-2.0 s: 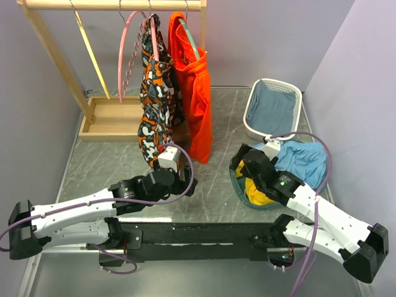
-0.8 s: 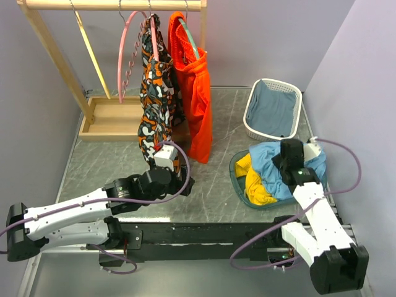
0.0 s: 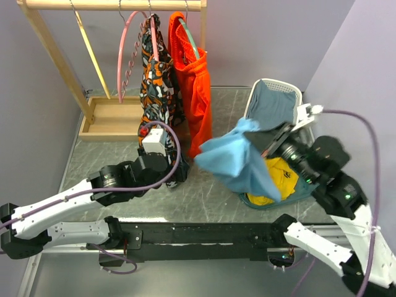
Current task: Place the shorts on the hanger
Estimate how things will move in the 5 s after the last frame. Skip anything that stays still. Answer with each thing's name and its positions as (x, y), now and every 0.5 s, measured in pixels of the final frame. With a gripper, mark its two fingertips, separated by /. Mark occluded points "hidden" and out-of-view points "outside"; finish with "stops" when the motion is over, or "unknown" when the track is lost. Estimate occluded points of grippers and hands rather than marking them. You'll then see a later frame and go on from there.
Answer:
light blue shorts: (239, 161) (206, 211) (206, 211) (207, 211) (207, 210) (207, 211) (208, 211) (210, 209) (198, 171) (185, 174) (185, 183)
robot's left gripper: (165, 165)/(188, 166) (156, 177)/(178, 176) (162, 199)/(178, 195) (161, 204)/(168, 200) (164, 204)/(172, 201) (182, 196)/(193, 192) (192, 196)/(204, 194) (205, 181)/(205, 181) (167, 132)/(167, 132) (169, 147)/(169, 147) (177, 167)/(177, 167)
robot's right gripper: (243, 131)/(243, 131) (195, 213)/(208, 206) (196, 187)/(212, 182) (174, 192)/(191, 185) (198, 177)/(198, 177) (221, 176)/(221, 176) (233, 180)/(233, 180) (236, 179)/(236, 179) (231, 156)/(231, 156) (219, 160)/(220, 160) (206, 179)/(223, 173)

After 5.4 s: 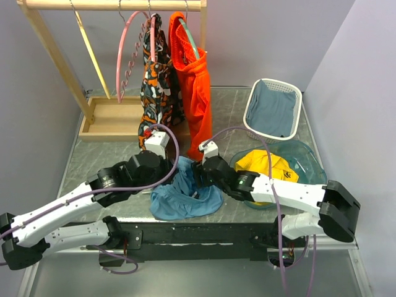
light blue shorts: (185, 192) (187, 193) (188, 194) (189, 194) (190, 190) (186, 173) (184, 171) (183, 181) (183, 185) stops
robot's left gripper: (177, 169)/(177, 169) (171, 180)/(183, 180) (172, 180)/(182, 179) (175, 183)/(183, 182) (172, 186)/(172, 186) (141, 157)/(141, 157) (138, 146)/(138, 146) (155, 183)/(158, 183) (118, 106)/(132, 101) (111, 51)/(126, 47) (119, 58)/(130, 57)
robot's right gripper: (194, 176)/(207, 169) (221, 170)/(221, 170) (235, 184)/(235, 184) (236, 185)/(236, 185) (238, 180)/(238, 180) (237, 144)/(237, 144) (233, 125)/(233, 125) (224, 164)/(224, 164) (221, 162)/(221, 162) stops

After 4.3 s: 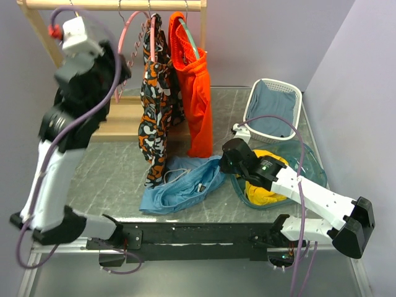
light blue shorts: (183, 185) (183, 185) (183, 185) (183, 185) (183, 185) (183, 185) (183, 185) (185, 184) (187, 184) (188, 184) (190, 181)
pink hanger with wavy bar: (128, 54) (129, 54) (128, 53) (121, 51) (114, 61) (105, 82) (120, 103) (162, 140) (172, 178) (175, 182) (184, 178)
robot's left gripper: (106, 62)/(122, 56) (116, 53)/(129, 51) (124, 62)/(127, 62) (118, 57)/(120, 57) (112, 74)/(114, 73) (103, 103)/(105, 103) (95, 126)/(97, 126) (146, 159)/(148, 160) (149, 187)/(150, 188) (155, 189)/(156, 190) (168, 184)/(169, 186)
robot's right gripper: (220, 162)/(220, 162) (220, 163)/(220, 163) (219, 164)/(219, 164) (219, 165)/(219, 165) (219, 165)/(219, 165) (219, 165)/(219, 165) (222, 164)/(222, 164) (232, 167)/(232, 167) (236, 166)/(236, 166) (233, 157)/(233, 157) (228, 153)/(228, 153)

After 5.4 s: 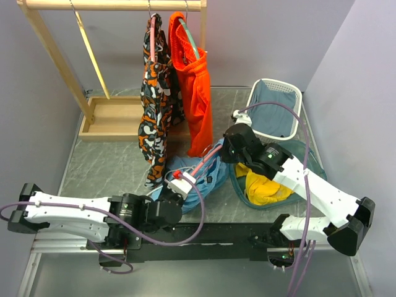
light blue shorts: (192, 177) (195, 174) (197, 174) (198, 176) (198, 176) (199, 178) (200, 177) (201, 176) (204, 173) stops
pink hanger with wavy bar: (196, 174) (200, 175) (205, 179) (212, 185) (216, 190) (217, 191) (217, 188) (217, 189) (218, 182) (219, 176) (220, 175)
robot's left gripper: (184, 186)/(185, 188) (192, 186)/(194, 187) (197, 189)/(199, 190) (201, 190)/(202, 191) (205, 184)/(217, 194) (185, 170)/(197, 173) (192, 190)/(199, 191) (195, 196)/(195, 196) (195, 205)/(195, 205) (193, 211)/(193, 211) (194, 213)/(194, 213)
robot's right gripper: (220, 153)/(220, 153) (219, 152)/(234, 154) (235, 137)/(249, 147) (232, 150)/(239, 157) (234, 152)/(236, 154) (230, 150)/(232, 152) (230, 146)/(232, 148) (232, 147)/(234, 149) (237, 133)/(239, 136) (242, 130)/(244, 133) (246, 130)/(248, 133)

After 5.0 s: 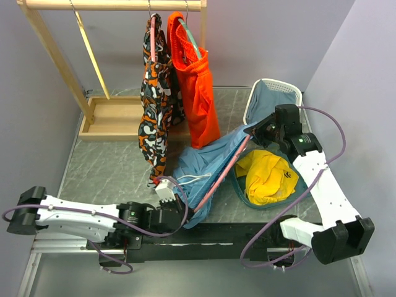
light blue shorts: (207, 172) (209, 171) (212, 168) (214, 168) (214, 167) (213, 169) (212, 171) (210, 173) (210, 173) (209, 172) (210, 169)
pink hanger with wavy bar: (220, 175) (221, 173) (223, 171) (226, 169) (227, 166) (227, 167) (226, 168) (227, 170) (227, 170) (223, 168) (217, 162)
robot's left gripper: (194, 213)/(194, 213) (190, 210)/(190, 210) (196, 208)/(196, 208) (195, 217)/(195, 217) (202, 199)/(202, 199) (197, 183)/(211, 189) (188, 203)/(202, 213) (203, 198)/(218, 206) (208, 193)/(221, 200) (210, 195)/(212, 197) (202, 187)/(205, 189)
robot's right gripper: (247, 130)/(248, 133) (244, 126)/(246, 129) (249, 122)/(252, 125) (252, 122)/(255, 125) (250, 118)/(252, 121) (246, 123)/(249, 126) (246, 127)/(248, 130) (245, 130)/(247, 133) (243, 130)/(246, 133) (242, 129)/(244, 133) (239, 114)/(252, 132)

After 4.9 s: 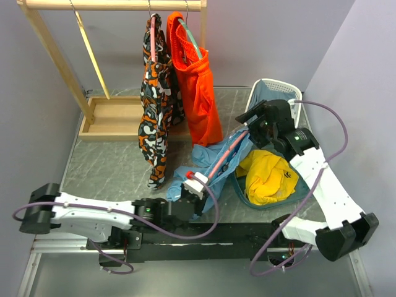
light blue shorts: (209, 171) (207, 161) (184, 145) (144, 119) (73, 99) (52, 99) (55, 103) (93, 112) (109, 119) (116, 123) (121, 129)
pink hanger with wavy bar: (220, 165) (204, 148) (164, 118) (92, 82) (6, 43) hidden hidden (71, 80) (85, 81) (100, 85) (104, 88)
robot's left gripper: (206, 189)/(209, 191) (191, 180)/(194, 182) (150, 159)/(152, 162) (86, 140)/(87, 144) (8, 141)/(7, 144) outside (11, 141)/(13, 144) (77, 128)/(81, 128) (93, 123)/(97, 123) (105, 127)/(109, 127) (101, 127)/(105, 127)
robot's right gripper: (237, 118)/(249, 135) (251, 104)/(266, 120) (267, 88)/(282, 104) (240, 103)/(255, 116) (237, 112)/(253, 124) (236, 115)/(251, 126) (235, 118)/(251, 129) (236, 123)/(251, 134) (236, 126)/(251, 137) stops

